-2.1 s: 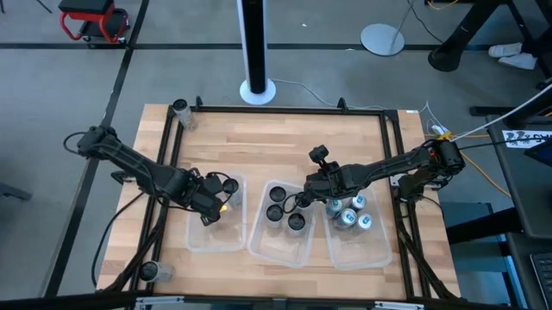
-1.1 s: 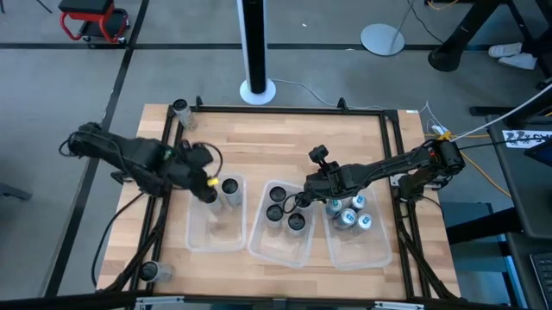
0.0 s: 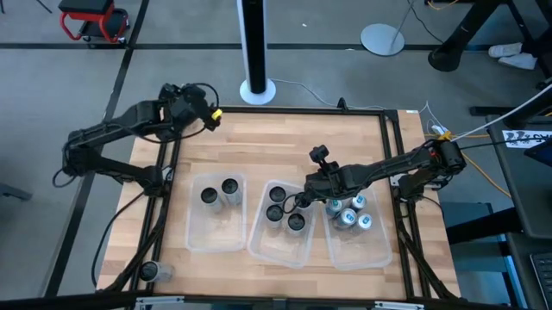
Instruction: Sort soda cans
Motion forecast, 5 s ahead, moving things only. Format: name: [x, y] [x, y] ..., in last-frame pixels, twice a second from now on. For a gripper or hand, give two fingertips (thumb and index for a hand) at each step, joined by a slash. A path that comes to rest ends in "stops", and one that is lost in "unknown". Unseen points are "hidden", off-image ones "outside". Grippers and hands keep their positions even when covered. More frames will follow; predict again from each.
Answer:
human hand: outside outside [132, 307]/[119, 299] [131, 306]/[119, 296] [130, 305]/[118, 291] [132, 300]/[120, 284] [135, 297]/[123, 281] [135, 298]/[124, 282] [134, 296]/[123, 280] [133, 294]/[122, 278] [137, 293]/[129, 276]
robot's left gripper: [191, 89]/[212, 102] [186, 83]/[207, 91] [179, 89]/[199, 98] [180, 96]/[191, 112] [180, 95]/[189, 112] [178, 98]/[184, 115] [176, 99]/[181, 116] [177, 101]/[181, 119] [173, 97]/[177, 115] [176, 99]/[181, 116] [180, 100]/[185, 117]

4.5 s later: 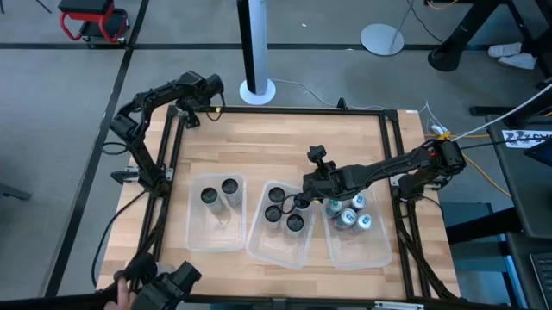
silver can with dark top: [184, 115] [184, 115] [184, 115] [184, 114] hidden [207, 126] [214, 147] [218, 181] [217, 212] [212, 220] [209, 221]
human hand: [133, 294]/[122, 278] [137, 293]/[129, 276] [139, 292]/[131, 277] [139, 302]/[130, 288] outside outside outside outside outside outside outside
robot's left gripper: [176, 99]/[181, 116] [180, 100]/[185, 117] [184, 103]/[189, 120] [183, 108]/[187, 120] [186, 105]/[190, 119] [188, 115]/[192, 129] [204, 129]/[209, 145] [198, 179]/[202, 191] [196, 203]/[203, 217] [188, 212]/[195, 226] [188, 211]/[194, 225]

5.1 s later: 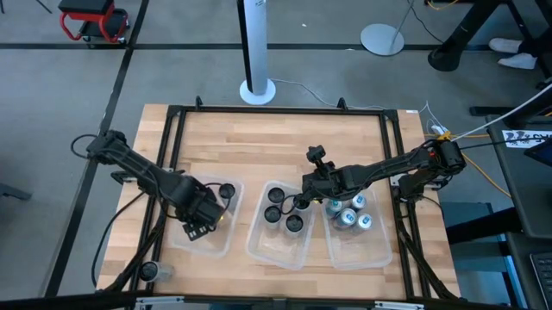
robot's left gripper: [186, 210]/[192, 224] [185, 210]/[192, 226] [179, 209]/[186, 226] [176, 211]/[185, 226] [154, 236]/[167, 250] [172, 228]/[179, 247] [170, 231]/[176, 255] [157, 245]/[156, 271] [152, 257]/[154, 283] [153, 262]/[155, 289] [156, 263]/[159, 289]

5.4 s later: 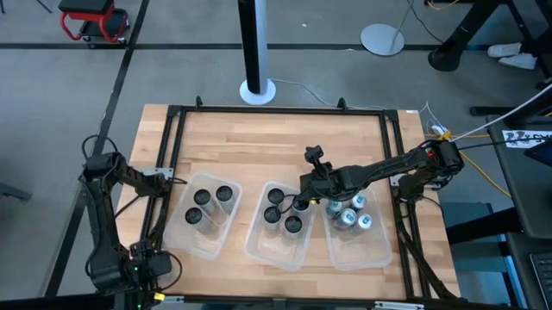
silver can with dark top: [156, 272] [156, 272] [156, 272] [156, 272] [166, 270] [173, 268] [183, 249] [193, 231] [198, 230] [201, 240] hidden
robot's left gripper: [156, 262]/[161, 288] [159, 262]/[163, 287] [155, 267]/[157, 284] [155, 266]/[158, 282] [160, 260]/[164, 275] [166, 258]/[168, 272] [177, 245]/[177, 261] [184, 222]/[187, 237] [193, 219]/[194, 235] [200, 230]/[198, 246] [206, 232]/[205, 248]

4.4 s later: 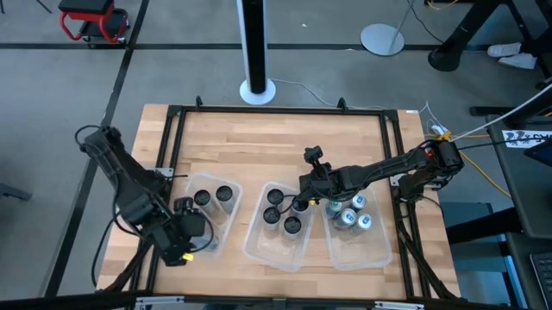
robot's left gripper: [199, 228]/[197, 244] [205, 232]/[204, 248] [209, 232]/[207, 247] [207, 228]/[208, 247] [205, 226]/[204, 248] [202, 213]/[203, 235] [196, 232]/[193, 256] [194, 233]/[191, 258] [199, 234]/[196, 259] [204, 238]/[200, 263] [204, 239]/[200, 263]
robot's right gripper: [313, 165]/[306, 151] [313, 165]/[306, 151] [313, 165]/[306, 152] [312, 166]/[305, 152] [312, 167]/[305, 153] [312, 166]/[305, 152] [315, 168]/[307, 154] [314, 167]/[308, 153] [326, 200]/[313, 185] [346, 224]/[331, 206] [342, 226]/[327, 208]

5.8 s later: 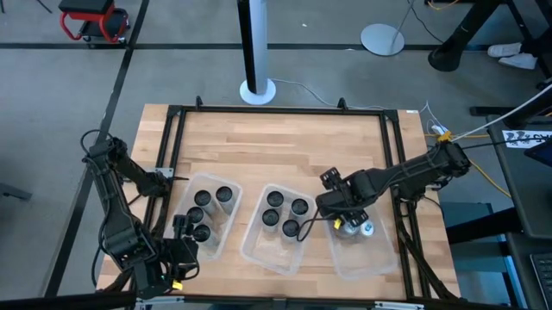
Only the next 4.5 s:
clear plastic bin: [360, 237] [359, 236] [350, 229] stops
robot's left gripper: [203, 239]/[200, 263] [204, 238]/[201, 263] [204, 238]/[201, 263] [205, 238]/[201, 262] [205, 238]/[202, 262] [205, 238]/[202, 262] [205, 238]/[202, 262] [205, 238]/[202, 262] [207, 242]/[204, 267] [189, 244]/[190, 267]
robot's right gripper: [341, 209]/[329, 190] [337, 198]/[326, 180] [336, 190]/[325, 171] [319, 205]/[308, 186] [293, 245]/[278, 232] [290, 259]/[272, 249] [302, 260]/[282, 252] [305, 255]/[284, 248] stops

